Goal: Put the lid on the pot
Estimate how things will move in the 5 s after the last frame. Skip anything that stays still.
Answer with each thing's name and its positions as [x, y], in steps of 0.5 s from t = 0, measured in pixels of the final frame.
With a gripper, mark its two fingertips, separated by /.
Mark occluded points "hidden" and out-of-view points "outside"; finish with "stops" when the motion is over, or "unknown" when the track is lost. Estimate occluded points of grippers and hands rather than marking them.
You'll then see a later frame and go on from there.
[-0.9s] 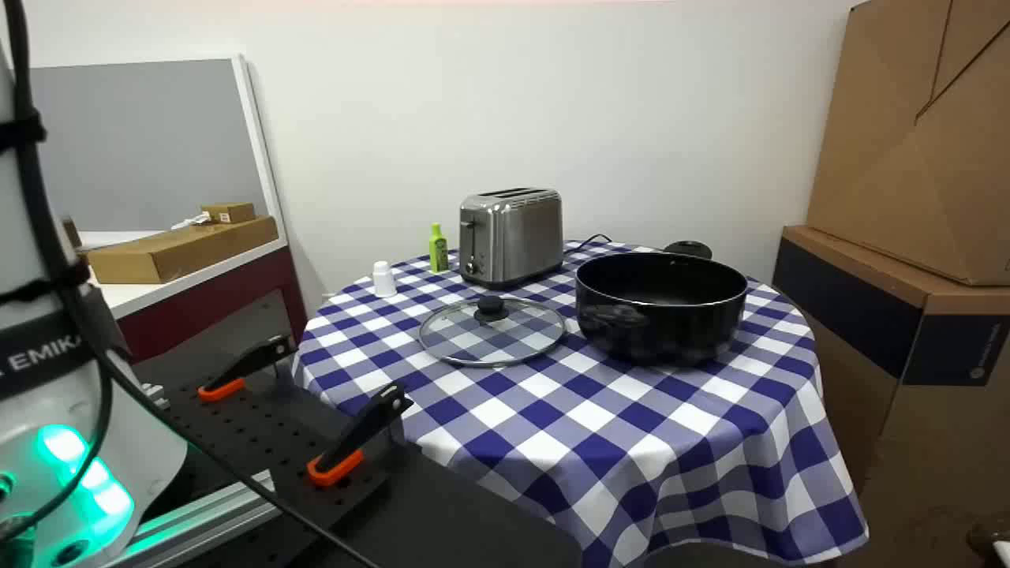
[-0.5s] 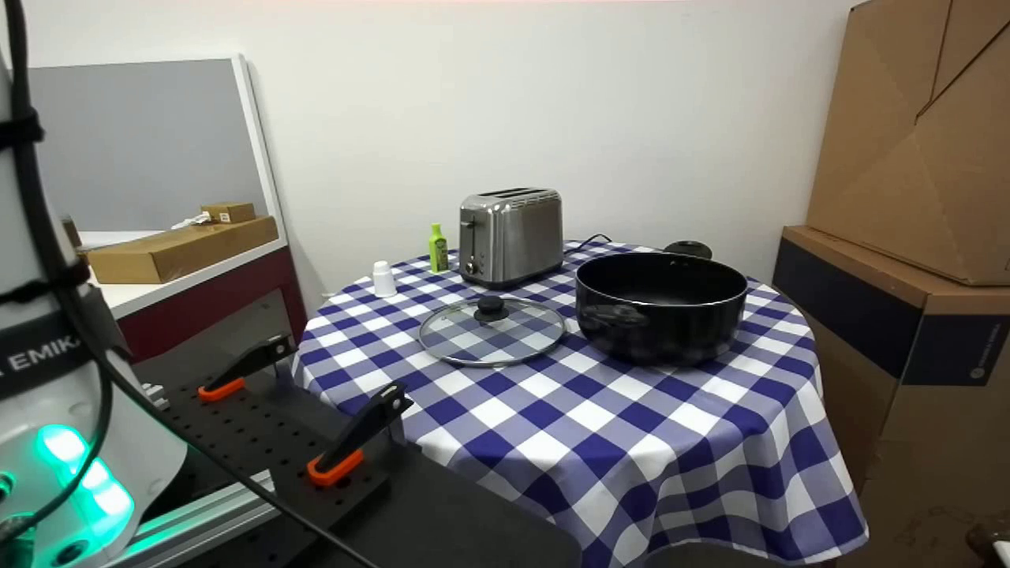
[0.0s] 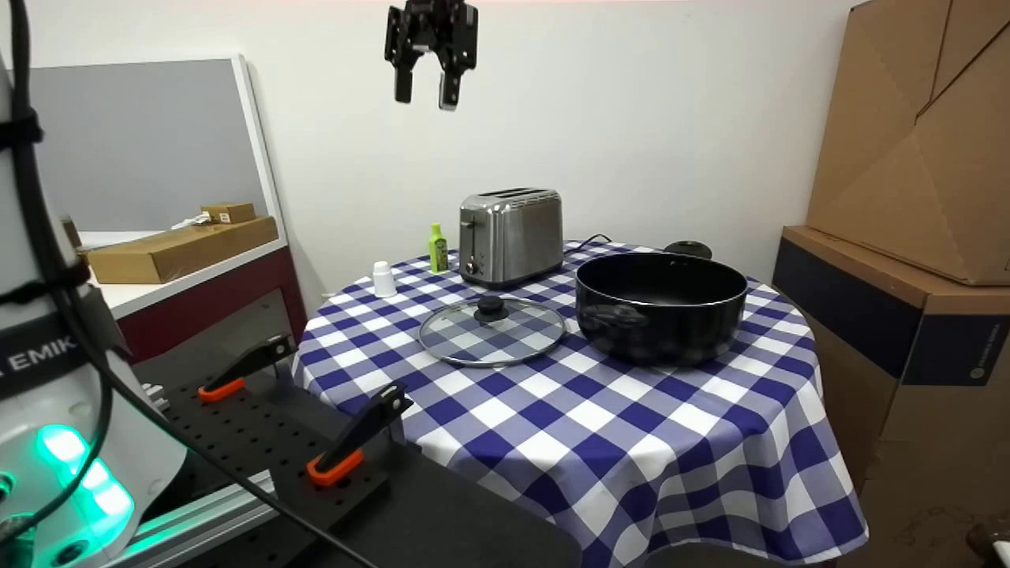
glass lid with black knob: [491, 330] [491, 330] [491, 330] [491, 330] [491, 330] [491, 330] [491, 330] [468, 319] [452, 254] [518, 199] [587, 206]
gripper: [449, 110]/[407, 105] [479, 201]/[440, 194] [502, 258]/[466, 246] [515, 287]/[481, 274] [507, 306]/[473, 293] [503, 314]/[478, 305] [503, 312]/[485, 305] [486, 307]/[467, 301] [473, 241]/[450, 235] [544, 180]/[520, 176] [608, 186]/[582, 183]

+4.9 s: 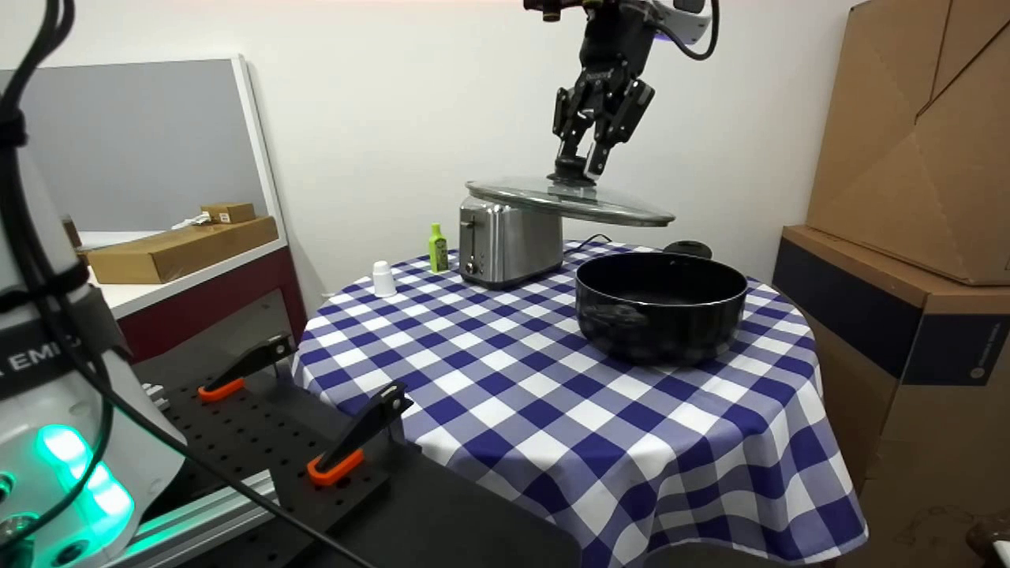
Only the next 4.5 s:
glass lid with black knob: [570, 199] [631, 224] [649, 246] [663, 264] [666, 270] [662, 271] stops
gripper: [590, 180]/[565, 177] [649, 203]/[623, 199] [667, 227]/[643, 222] [676, 247]/[652, 242] [680, 254]/[657, 249] [675, 255]/[652, 248] [668, 257]/[644, 249] [641, 253]/[604, 237] [559, 246]/[517, 233] [477, 245]/[442, 234]

